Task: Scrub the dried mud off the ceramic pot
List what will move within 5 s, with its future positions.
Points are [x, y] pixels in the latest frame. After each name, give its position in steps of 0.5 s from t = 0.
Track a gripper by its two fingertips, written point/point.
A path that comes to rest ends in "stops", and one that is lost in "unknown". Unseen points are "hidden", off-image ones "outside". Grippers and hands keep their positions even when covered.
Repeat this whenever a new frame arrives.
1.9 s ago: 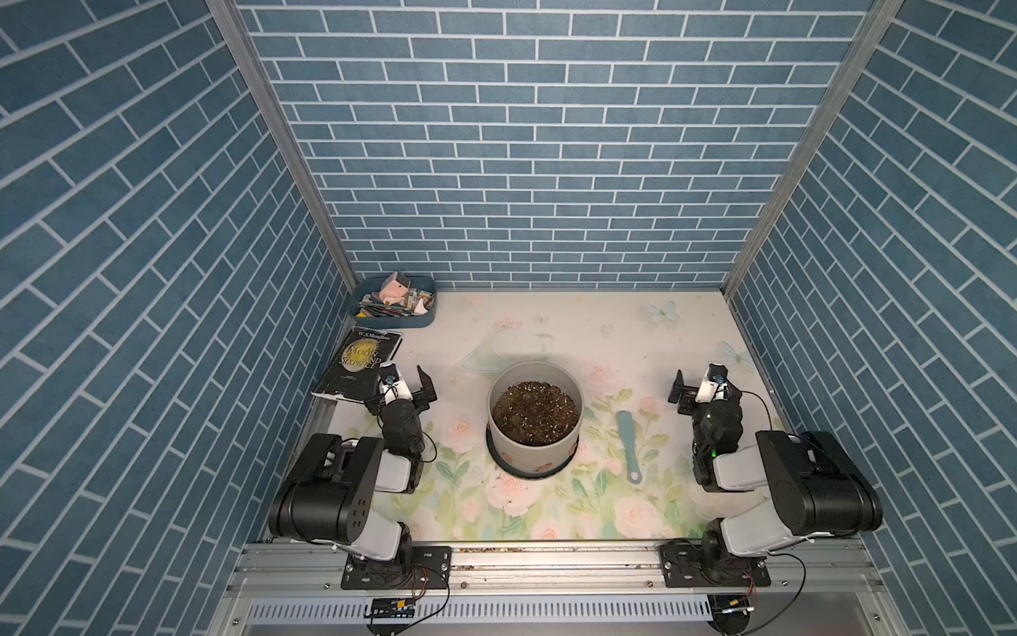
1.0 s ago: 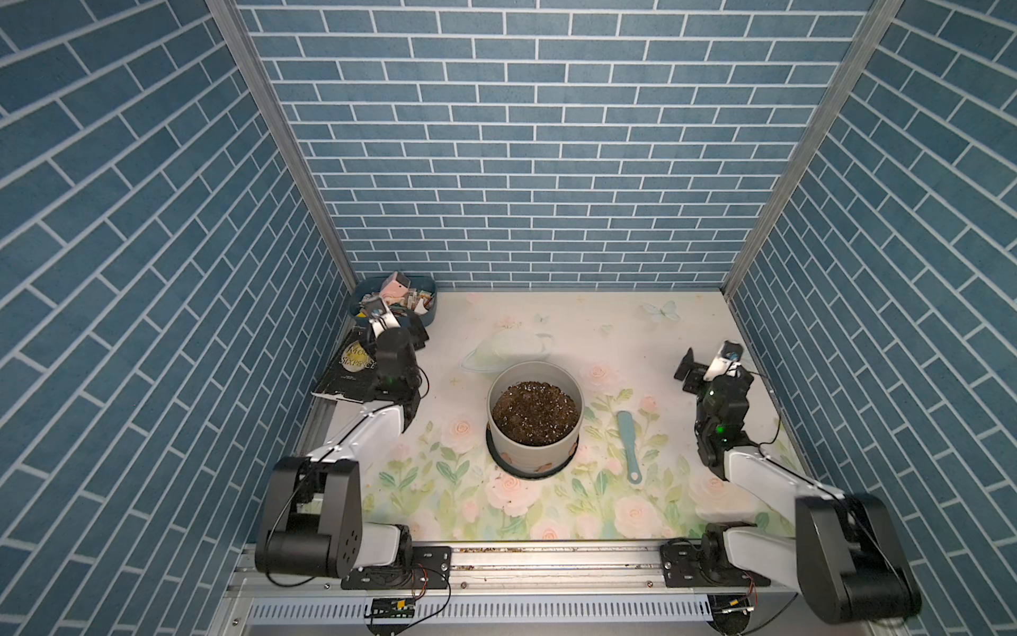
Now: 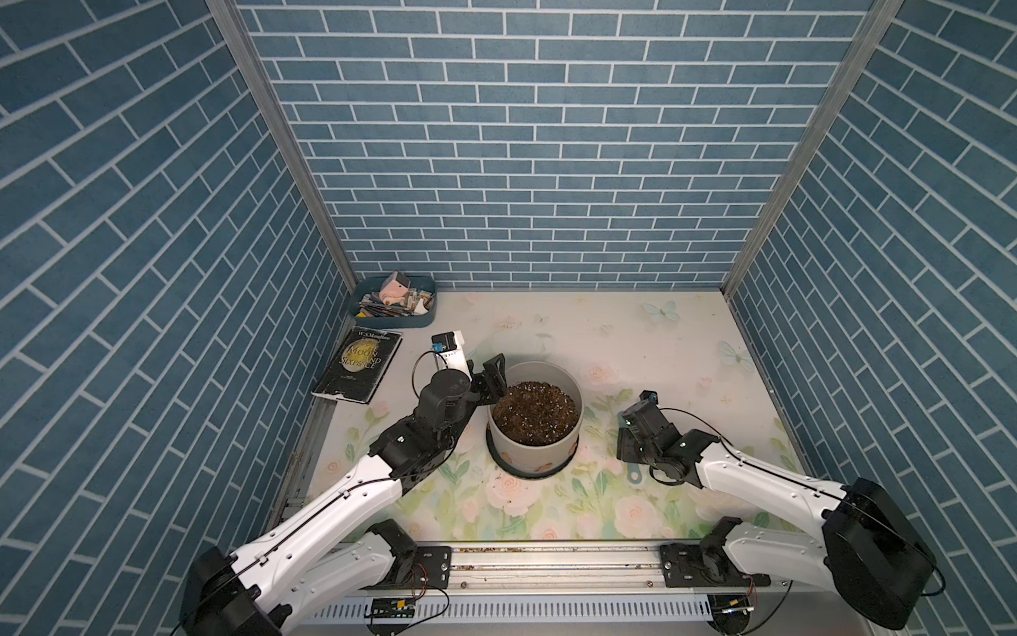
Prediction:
teal scrub brush: [628, 444] [628, 443] [625, 429] [581, 368] [557, 358] [547, 365] [542, 356] [537, 349] [537, 349] [537, 350] [552, 346]
robot's left gripper: [474, 363]/[504, 358] [477, 363]/[507, 359] [488, 357]/[522, 355] [521, 345]/[545, 358] [538, 335]/[549, 355] [551, 336]/[555, 347] [549, 333]/[552, 337] [527, 319]/[534, 315] [528, 327]/[535, 321] [526, 327]/[533, 321] [518, 329]/[532, 316]
robot's right gripper: [619, 440]/[645, 443] [624, 449]/[636, 450] [617, 428]/[624, 428] [571, 353]/[574, 350] [558, 365]/[559, 362] [546, 375]/[547, 371] [544, 369]/[545, 365] [551, 367]/[582, 357] [543, 365]/[561, 355] [545, 366]/[549, 364] [553, 365]/[555, 364]

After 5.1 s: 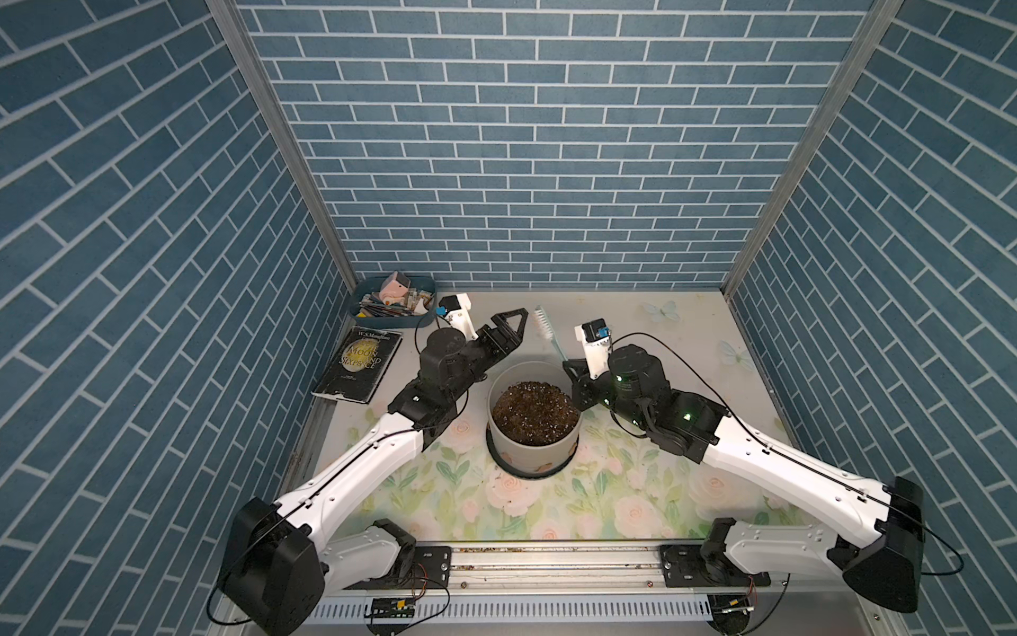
teal scrub brush: [556, 345] [611, 383] [615, 399] [609, 420] [610, 423] [613, 428] [615, 429] [608, 431] stops
narrow mud flake: [547, 464] [547, 464] [547, 464] [547, 464] [547, 464] [548, 464] [564, 453] [566, 448] stops
robot's left gripper: [505, 327]/[525, 312] [496, 357]/[530, 354] [503, 364]/[530, 366] [500, 373]/[525, 377] [502, 373]/[521, 376] [502, 374]/[514, 375] [505, 376]/[512, 376] [502, 375]/[509, 376] [495, 378]/[502, 377] [497, 375]/[514, 373] [500, 369]/[519, 368]
robot's right gripper: [566, 362]/[567, 362] [625, 395]/[626, 395] [620, 413]/[622, 413] [614, 435]/[615, 435] [616, 440]/[617, 440] [618, 444]/[619, 444] [619, 446]/[620, 446] [614, 449]/[615, 449] [608, 452]/[609, 452] stops

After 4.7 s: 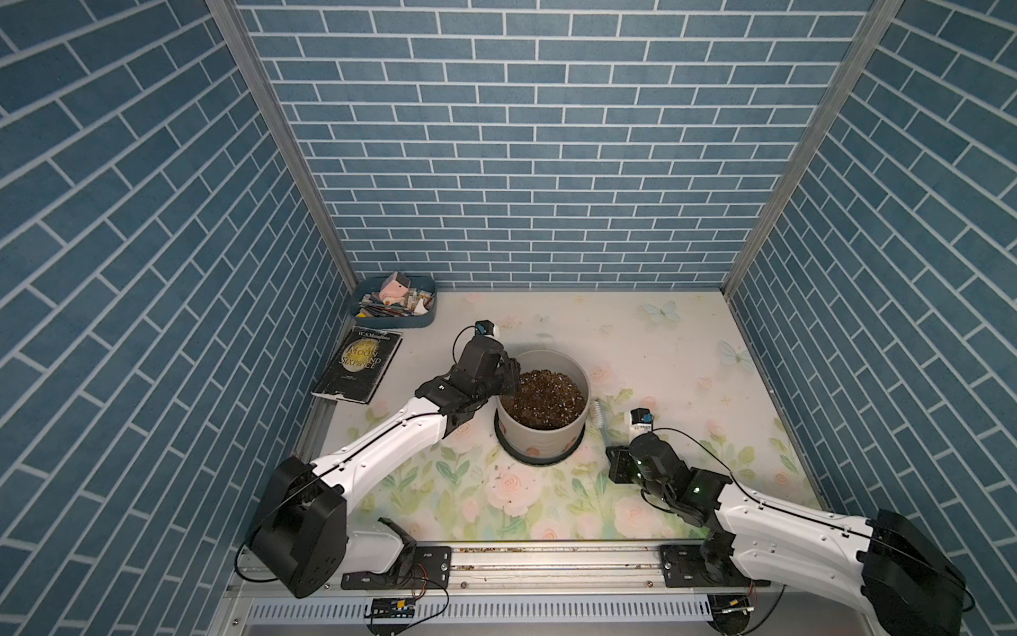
teal scrub brush: [604, 432] [600, 435] [596, 436] [602, 430] [602, 432] [598, 435] [604, 431] [628, 427] [614, 430] [606, 433] [601, 435]
narrow mud flake: [569, 444] [569, 444] [569, 444] [569, 444] [569, 444] [569, 444] [569, 444] [569, 444] [569, 444] [569, 430] [569, 413]
oval mud flake: [534, 450] [534, 450] [534, 450] [534, 450] [534, 450] [534, 450] [534, 450] [534, 450] [534, 450] [541, 442] [548, 432]
robot's right gripper: [607, 451]/[608, 451] [604, 455]/[605, 455] [598, 454]/[599, 454] [600, 448]/[602, 448] [610, 456]/[611, 457] [595, 454]/[596, 454] [604, 450]/[605, 450] [634, 446]/[635, 447] [613, 448]/[614, 448] [610, 453]/[612, 453] [602, 453]/[604, 453]

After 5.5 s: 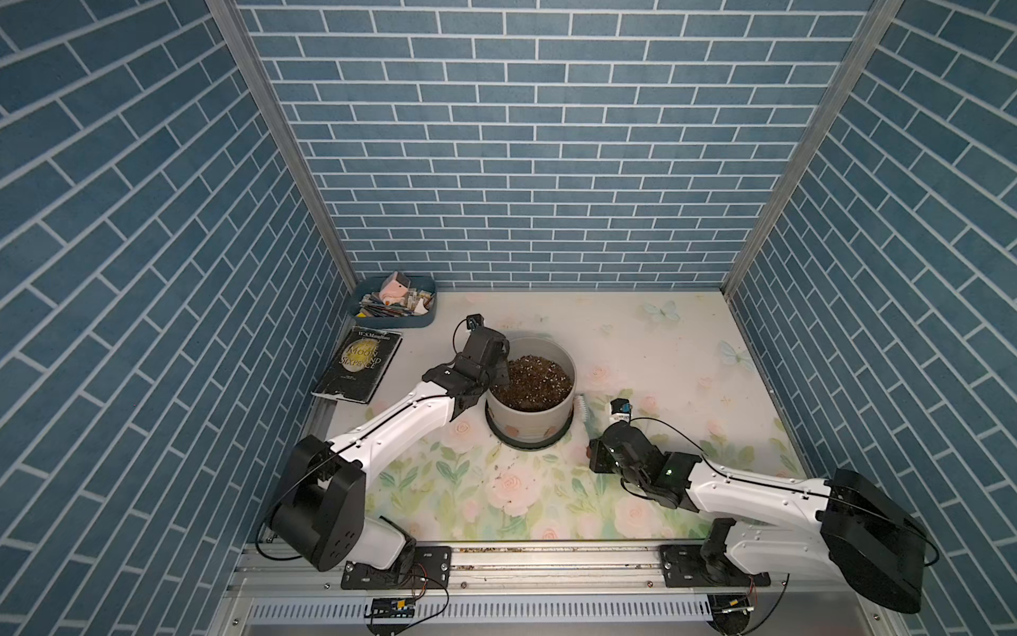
teal scrub brush: [588, 425] [584, 420] [601, 423] [621, 427] [620, 429] [603, 428] [598, 428] [590, 427] [579, 422] stops
oval mud flake: [548, 432] [548, 432] [551, 430] [553, 428] [555, 426] [559, 422] [563, 414] [561, 410] [562, 409] stops
large mud patch: [513, 431] [513, 431] [515, 430] [517, 430] [518, 429] [523, 429] [531, 427] [532, 426] [534, 425] [541, 422] [542, 421]
robot's right gripper: [591, 443]/[592, 443] [583, 439]/[584, 439] [592, 444]/[593, 444] [617, 454]/[619, 454] [621, 447]/[622, 448] [606, 447]/[607, 447] [603, 447]/[605, 447] [595, 449]/[596, 449] [581, 442]/[583, 442] [577, 442]/[579, 442] [579, 433]/[581, 433]

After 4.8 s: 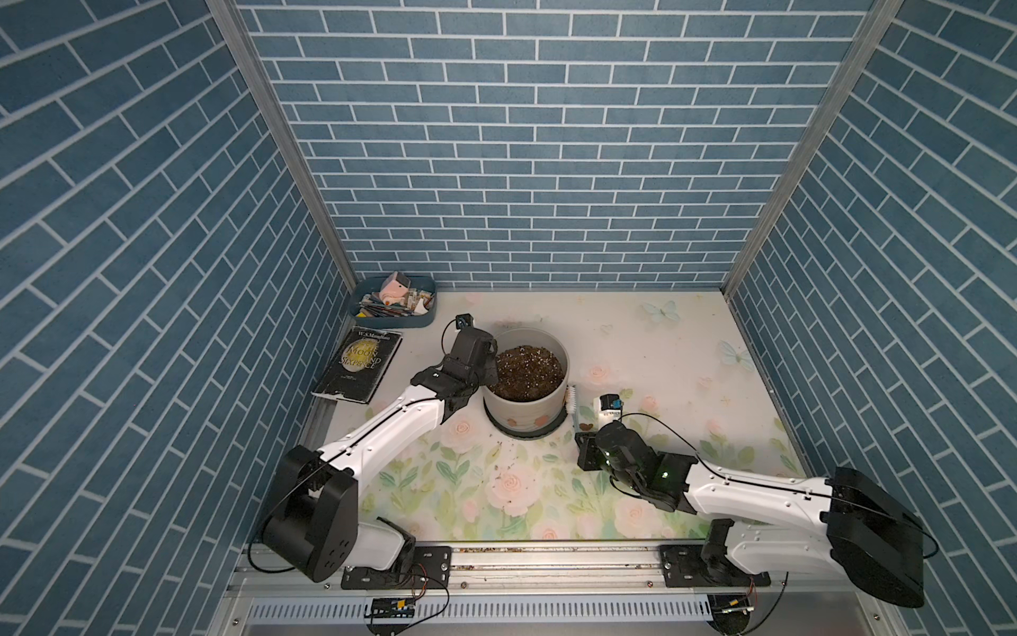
teal scrub brush: [575, 417] [583, 422] [575, 417] [576, 416] [601, 418] [624, 422] [604, 420] [593, 419] [589, 420] stops
oval mud flake: [564, 402] [564, 402] [564, 402] [565, 401] [576, 390] [588, 383] stops
large mud patch: [542, 421] [542, 421] [542, 421] [542, 421] [542, 421] [543, 421] [546, 419] [551, 413] [554, 409] stops
robot's left gripper: [481, 362]/[487, 361] [481, 362]/[486, 361] [481, 362]/[487, 361] [481, 362]/[487, 361] [481, 362]/[487, 361] [479, 362]/[494, 359] [484, 344]/[503, 342] [484, 357]/[489, 356] [472, 365]/[479, 364] [471, 351]/[494, 348] [475, 353]/[487, 351]
robot's right gripper: [576, 436]/[577, 436] [590, 439]/[591, 439] [569, 434]/[571, 434] [574, 436]/[576, 436] [602, 436]/[603, 436] [630, 446]/[632, 446] [603, 439]/[605, 439] [595, 435]/[597, 435] [591, 441]/[592, 441] stops

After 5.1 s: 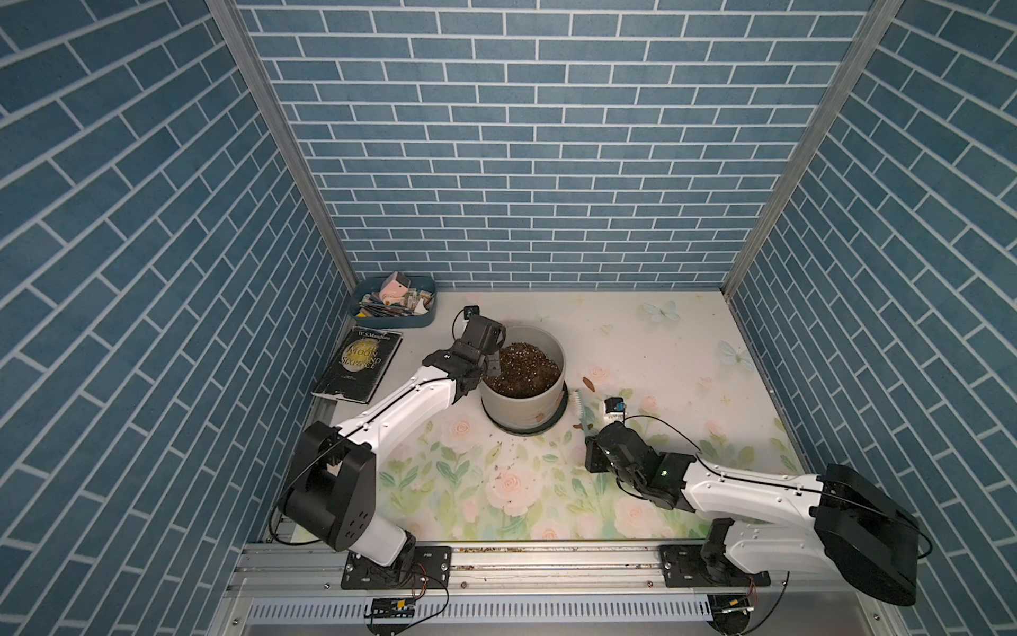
large mud patch: [558, 402] [561, 398] [559, 401] [556, 414] [540, 480] stops
robot's left gripper: [477, 355]/[485, 355] [478, 357]/[484, 356] [477, 359]/[483, 359] [477, 360]/[483, 359] [477, 359]/[483, 359] [473, 342]/[501, 338] [478, 343]/[495, 341] [475, 353]/[481, 352] [468, 363]/[485, 359] [468, 349]/[483, 345] [473, 352]/[479, 350]
robot's right gripper: [587, 440]/[588, 440] [578, 430]/[580, 430] [566, 432]/[567, 432] [571, 431]/[573, 431] [595, 441]/[596, 441] [597, 452]/[598, 452] [596, 449]/[598, 449] [596, 448]/[597, 448] [589, 445]/[590, 445] [578, 434]/[579, 434] [575, 428]/[577, 428]

